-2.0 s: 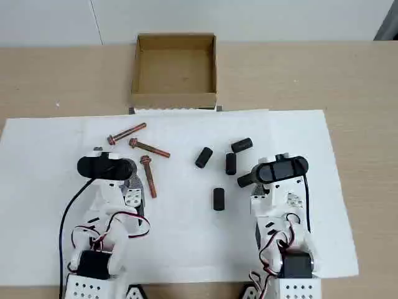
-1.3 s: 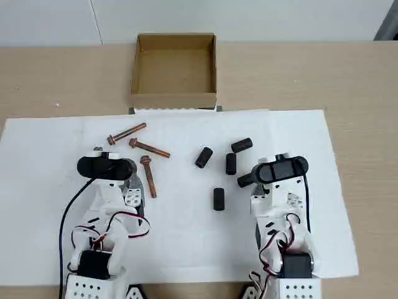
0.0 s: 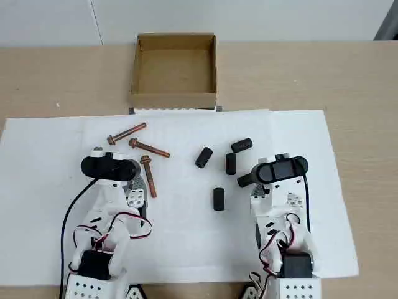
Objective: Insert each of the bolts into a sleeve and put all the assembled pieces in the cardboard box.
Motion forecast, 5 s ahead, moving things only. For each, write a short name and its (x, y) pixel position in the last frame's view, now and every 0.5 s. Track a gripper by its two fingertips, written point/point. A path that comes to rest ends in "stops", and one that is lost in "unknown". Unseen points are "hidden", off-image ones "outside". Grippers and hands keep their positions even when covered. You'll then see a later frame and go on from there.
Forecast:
left gripper: (127, 163)/(132, 163) (118, 163)/(123, 163) (109, 135)/(114, 135) (93, 135)/(98, 135) (97, 138)/(103, 138) (104, 145)/(111, 145) (109, 148)/(116, 149) (112, 150)/(120, 151) stops
right gripper: (261, 169)/(265, 168) (261, 169)/(265, 168) (261, 169)/(265, 168) (262, 169)/(266, 167) (263, 163)/(268, 162) (249, 152)/(254, 151) (234, 151)/(241, 149) (218, 155)/(229, 153) (217, 161)/(235, 157) (222, 160)/(241, 156) (223, 167)/(241, 164)

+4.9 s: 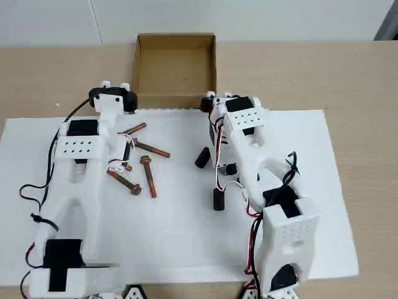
black cylindrical sleeve: (231, 164) (229, 163) (226, 146) hidden hidden hidden hidden hidden (273, 166) (274, 174) (259, 178)
copper-coloured bolt: (149, 176) (149, 176) (149, 176) (149, 176) (149, 176) (149, 176) (147, 178) (143, 173) (137, 153) (145, 144) (155, 144)
left gripper: (114, 149)/(122, 151) (114, 149)/(122, 151) (111, 146)/(119, 147) (119, 156)/(132, 156) (128, 166)/(144, 165) (131, 168)/(150, 166) (136, 172)/(152, 173) (138, 166)/(148, 168) (133, 145)/(142, 146) (139, 135)/(149, 136) (147, 135)/(157, 136)
right gripper: (223, 167)/(242, 164) (224, 166)/(236, 164) (221, 149)/(233, 147) (239, 157)/(252, 157) (258, 166)/(270, 166) (262, 168)/(274, 169) (262, 168)/(274, 169) (263, 168)/(275, 169) (266, 170)/(280, 169) (266, 177)/(281, 175) (252, 181)/(266, 177)

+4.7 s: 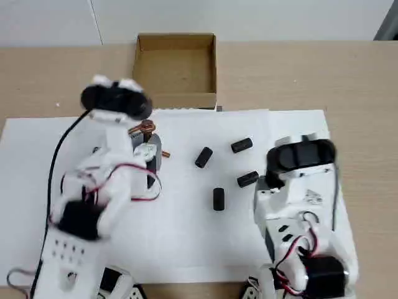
black cylindrical sleeve: (274, 177) (249, 178) (224, 179) (198, 181) (197, 181) (197, 181) (199, 180) (197, 181) (195, 183) (199, 180) (223, 168)
copper-coloured bolt: (149, 140) (159, 146) (169, 152) (180, 158) (177, 151) (181, 155) (184, 158) (194, 176) (195, 184) (201, 183) (224, 169)
left gripper: (142, 131)/(152, 133) (151, 138)/(161, 138) (159, 145)/(171, 143) (168, 151)/(180, 148) (165, 145)/(178, 140) (169, 147)/(182, 143) (173, 150)/(185, 146) (183, 166)/(195, 167) (179, 166)/(193, 170) (152, 147)/(167, 148) (128, 154)/(132, 154)
right gripper: (267, 179)/(282, 178) (242, 181)/(256, 177) (218, 184)/(231, 177) (193, 186)/(205, 176) (192, 186)/(203, 176) (192, 186)/(204, 177) (193, 185)/(206, 176) (192, 186)/(204, 177) (189, 188)/(202, 179) (194, 185)/(206, 176) (216, 172)/(230, 165)

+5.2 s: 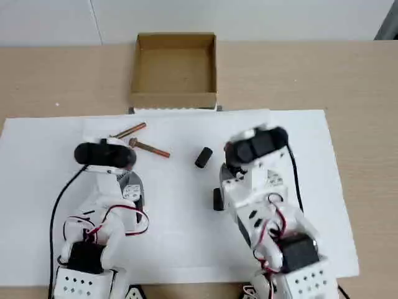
black cylindrical sleeve: (234, 164) (214, 105) (195, 59) hidden hidden (193, 69) (199, 69) hidden hidden (207, 69) (207, 69)
copper-coloured bolt: (234, 164) (215, 108) (197, 64) hidden hidden (194, 72) (200, 72) hidden hidden (208, 72) (208, 72)
left gripper: (126, 163)/(130, 164) (129, 173)/(133, 174) stops
right gripper: (226, 167)/(241, 162) (207, 109)/(221, 105) (190, 63)/(202, 59) (186, 73)/(196, 67) (184, 75)/(198, 65) (191, 77)/(206, 70) (199, 87)/(215, 85) (193, 135)/(208, 140) (192, 147)/(210, 152) (192, 155)/(210, 161) (193, 156)/(208, 162)

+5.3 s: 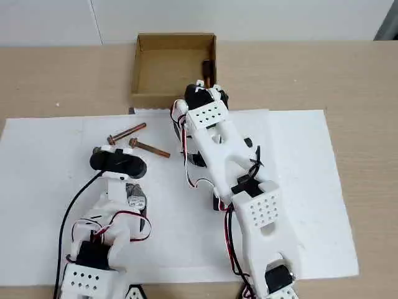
black cylindrical sleeve: (201, 157) hidden (220, 114) (267, 174) (268, 186) (268, 190) (268, 192) (268, 189) (267, 189) (270, 185) (270, 186)
copper-coloured bolt: (113, 159) (113, 159) hidden (113, 159) (113, 159) (113, 159) (113, 159) (113, 159) (111, 161) (118, 149) (131, 130)
left gripper: (130, 174)/(134, 176) (130, 174)/(134, 176) (123, 171)/(127, 171) (111, 159)/(116, 159) (103, 158)/(114, 155) (99, 163)/(113, 156) (95, 159)/(111, 146) (95, 164)/(108, 151) (97, 163)/(106, 154) (107, 147)/(115, 141) (125, 126)/(134, 123)
right gripper: (195, 156)/(207, 161) (192, 123)/(204, 128) (213, 117)/(226, 119) (260, 174)/(274, 178) (261, 186)/(274, 190) (261, 191)/(274, 195) (261, 193)/(274, 197) (260, 191)/(274, 194) (260, 190)/(274, 194) (261, 188)/(276, 191) (261, 190)/(277, 191)

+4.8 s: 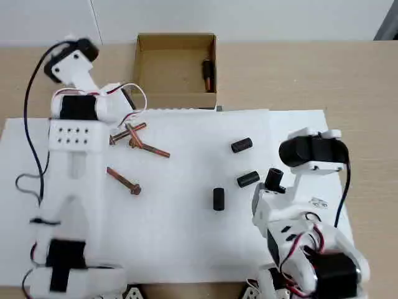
black cylindrical sleeve: (273, 180) (266, 196) (234, 183) (203, 181) (189, 182) (192, 180) (195, 178) (195, 178) (195, 179) (201, 179) (212, 178)
copper-coloured bolt: (131, 130) hidden (147, 149) (149, 149) (162, 152) (174, 156) (179, 161) (184, 168) (194, 178) (204, 182) (214, 182)
left gripper: (121, 126)/(130, 121) (130, 126)/(140, 126) (136, 138)/(146, 136) (135, 145)/(147, 141) (145, 148)/(158, 144) (157, 152)/(170, 148) (161, 155)/(175, 152) (167, 161)/(181, 160) (179, 170)/(191, 171) (169, 172)/(179, 172) (145, 168)/(151, 168)
right gripper: (264, 184)/(280, 188) (257, 197)/(274, 196) (228, 188)/(242, 182) (198, 187)/(211, 178) (184, 187)/(197, 179) (186, 185)/(200, 175) (189, 183)/(203, 173) (189, 183)/(203, 173) (189, 183)/(203, 173) (195, 183)/(209, 173) (205, 183)/(219, 175)

